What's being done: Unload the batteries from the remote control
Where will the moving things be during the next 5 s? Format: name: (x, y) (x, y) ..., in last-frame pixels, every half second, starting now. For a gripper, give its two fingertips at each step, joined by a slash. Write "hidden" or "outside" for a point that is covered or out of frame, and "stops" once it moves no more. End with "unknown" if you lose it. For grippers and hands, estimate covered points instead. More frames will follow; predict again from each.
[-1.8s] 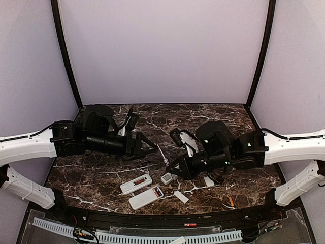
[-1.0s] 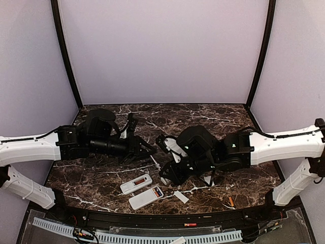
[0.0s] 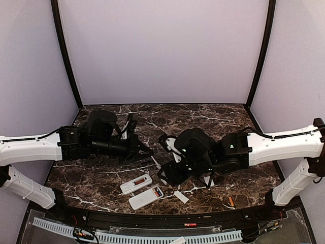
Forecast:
clear-handled screwdriver: (159, 167) (158, 153) (160, 142) (162, 141) (170, 145) (179, 148) (183, 150) (186, 154) (189, 174) (183, 183) (176, 187)
robot's left gripper: (152, 153)/(153, 153) (145, 137)/(146, 137) (143, 127)/(143, 126) (143, 125)/(143, 124) (143, 125)/(142, 123) (138, 169)/(148, 169) (141, 191)/(154, 199) (143, 191)/(156, 202) (147, 193)/(155, 203) (149, 194)/(155, 205) (150, 195)/(156, 206)
robot's right gripper: (158, 175)/(170, 168) (174, 154)/(188, 158) (159, 145)/(166, 148) (160, 142)/(164, 143) (162, 141)/(163, 141) (181, 150)/(182, 151) (187, 153)/(189, 154) (188, 154)/(190, 155) (187, 174)/(189, 174) (176, 188)/(177, 188) (172, 189)/(174, 189)

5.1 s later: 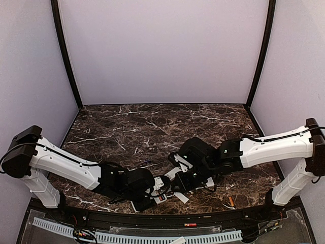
clear-handled screwdriver: (175, 188) (175, 189) (175, 190) (177, 191) (178, 192) (187, 184) (193, 178) (193, 177) (193, 177) (187, 184) (182, 192)
orange battery: (160, 198) (160, 198) (160, 198) (159, 197) (159, 197) (159, 197) (159, 197) (159, 198) (160, 199) (158, 203) (156, 206)
dark blue battery: (162, 197) (162, 197) (162, 197) (162, 196) (162, 196) (162, 196) (161, 196) (162, 197) (162, 199) (159, 203) (157, 208)
robot's left gripper: (150, 195)/(156, 206) (150, 195)/(156, 206) (150, 195)/(156, 206) (150, 195)/(155, 206) (150, 195)/(155, 206) (150, 194)/(155, 206) (142, 188)/(154, 205) (132, 194)/(145, 211) (124, 193)/(139, 209) (117, 188)/(135, 202) (120, 182)/(139, 192)
robot's right gripper: (173, 190)/(174, 189) (174, 191)/(176, 190) (174, 192)/(175, 191) (176, 194)/(177, 193) (175, 193)/(176, 193) (183, 187)/(183, 187) (195, 179)/(196, 179) (195, 177)/(196, 177) (194, 177)/(195, 176) (193, 178)/(194, 178) (183, 191)/(184, 190)

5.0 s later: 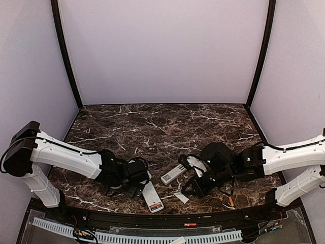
clear-handled screwdriver: (181, 193) (179, 196) (177, 198) (176, 198) (175, 199) (174, 200) (172, 200) (169, 198) (167, 197) (167, 200) (167, 204)
orange battery: (155, 206) (155, 206) (155, 206) (155, 206) (155, 206) (153, 206) (151, 206) (150, 206) stops
dark blue battery: (156, 208) (156, 208) (156, 208) (156, 208) (156, 208) (153, 208) (151, 208) (149, 208) stops
robot's left gripper: (120, 182)/(139, 192) (129, 184)/(144, 186) (135, 193)/(147, 195) (137, 195)/(146, 196) (142, 195)/(150, 196) (144, 195)/(150, 196) (147, 195)/(151, 195) (148, 194)/(149, 194) (149, 193)/(150, 193) (147, 195)/(153, 196) (141, 199)/(147, 200)
robot's right gripper: (182, 192)/(184, 190) (179, 198)/(180, 197) (176, 200)/(178, 198) (175, 199)/(176, 197) (175, 199)/(176, 197) (174, 201)/(175, 199) (171, 203)/(172, 202) (168, 200)/(170, 199) (169, 197)/(170, 196) (169, 202)/(170, 201) (167, 203)/(169, 202)

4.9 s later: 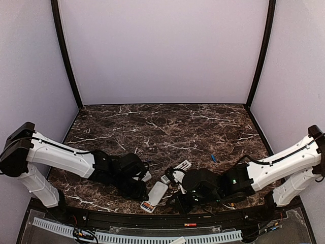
clear-handled screwdriver: (167, 203) (167, 204) (167, 205) (167, 205) (167, 205) (167, 205) (167, 204) (167, 203) (167, 202) (166, 198) (167, 194)
robot's left gripper: (141, 199)/(148, 199) (143, 200)/(147, 200) (144, 200)/(147, 200) (144, 200)/(147, 200) (145, 200)/(146, 200) (145, 200)/(146, 200) (146, 199)/(147, 199) stops
robot's right gripper: (167, 203)/(169, 202) (166, 204)/(168, 203) (167, 205)/(168, 204) (167, 205)/(169, 204) (166, 205)/(168, 204) (167, 205)/(169, 204) (166, 203)/(168, 202) (166, 202)/(168, 201) (166, 200)/(168, 199) (163, 191)/(164, 190) (169, 191)/(170, 190)

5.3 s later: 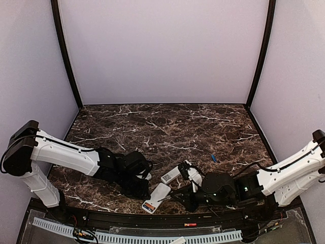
clear-handled screwdriver: (172, 197) (169, 202) (168, 202) (167, 201) (165, 200) (162, 200) (159, 197) stops
orange battery: (149, 206) (149, 206) (149, 206) (149, 206) (149, 206) (148, 206) (147, 206) (147, 206) (147, 206) (134, 206) (129, 205)
robot's right gripper: (171, 194)/(173, 193) (169, 199)/(170, 198) (168, 199)/(170, 198) (169, 196)/(171, 195) (164, 201)/(166, 200) (161, 200)/(162, 199) (156, 193)/(157, 192) (159, 194)/(161, 193) (159, 198)/(160, 197) (155, 196)/(157, 195) (153, 196)/(154, 195)

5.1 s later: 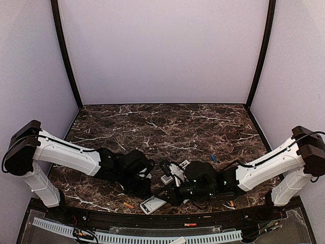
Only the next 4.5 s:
clear-handled screwdriver: (158, 197) (158, 198) (158, 199) (157, 199) (158, 199) (160, 197) (175, 182) (199, 169) stops
orange battery: (128, 205) (128, 205) (128, 205) (128, 205) (128, 206) (123, 209) stops
dark blue battery: (145, 208) (145, 208) (144, 208) (144, 207) (136, 207) (132, 208) stops
robot's left gripper: (150, 197)/(152, 197) (150, 197)/(152, 197) (152, 196)/(153, 197) (152, 196)/(153, 196) (152, 196)/(154, 196) (149, 200)/(151, 201) (143, 190)/(152, 191) (112, 142)/(128, 139) (79, 130)/(95, 126) (79, 135)/(95, 131)
robot's right gripper: (155, 195)/(156, 194) (161, 198)/(162, 197) (158, 196)/(159, 195) (158, 196)/(159, 195) (159, 195)/(160, 195) (158, 196)/(159, 195) (171, 181)/(172, 180) (202, 164)/(203, 164) (198, 168)/(201, 168) (195, 164)/(207, 165)

